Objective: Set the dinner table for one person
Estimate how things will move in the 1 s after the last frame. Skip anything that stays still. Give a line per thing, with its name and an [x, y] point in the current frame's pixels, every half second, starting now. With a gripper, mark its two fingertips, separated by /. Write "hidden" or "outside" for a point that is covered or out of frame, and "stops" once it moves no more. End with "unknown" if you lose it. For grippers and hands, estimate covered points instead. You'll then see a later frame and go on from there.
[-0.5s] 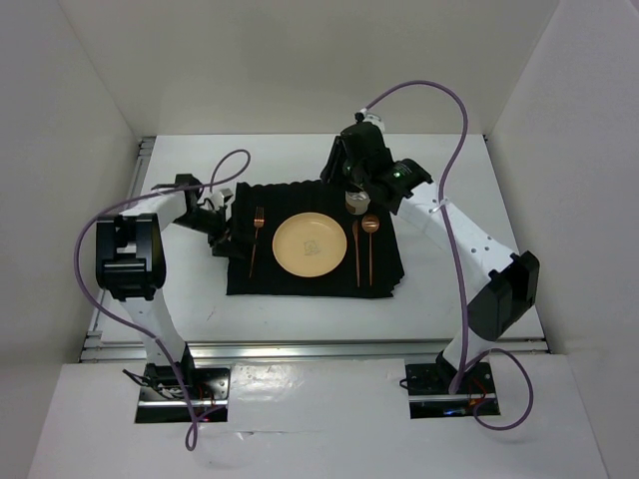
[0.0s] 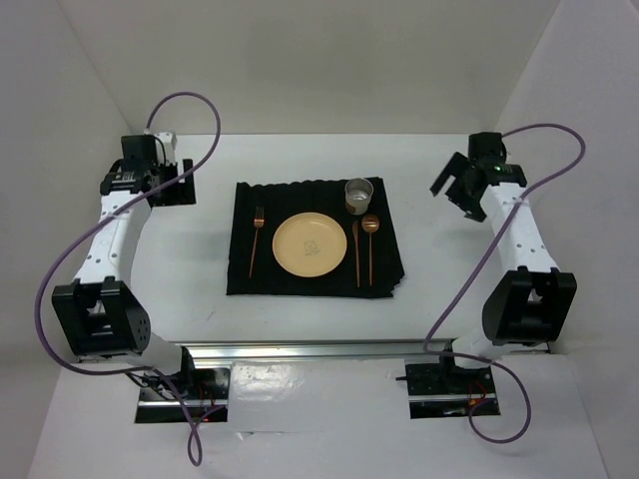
robot's left gripper: [160, 200]/[193, 198] [90, 203]/[132, 199] [100, 210]/[142, 207]
robot's right gripper: [435, 195]/[465, 214] [466, 202]/[496, 224] [465, 201]/[497, 223]

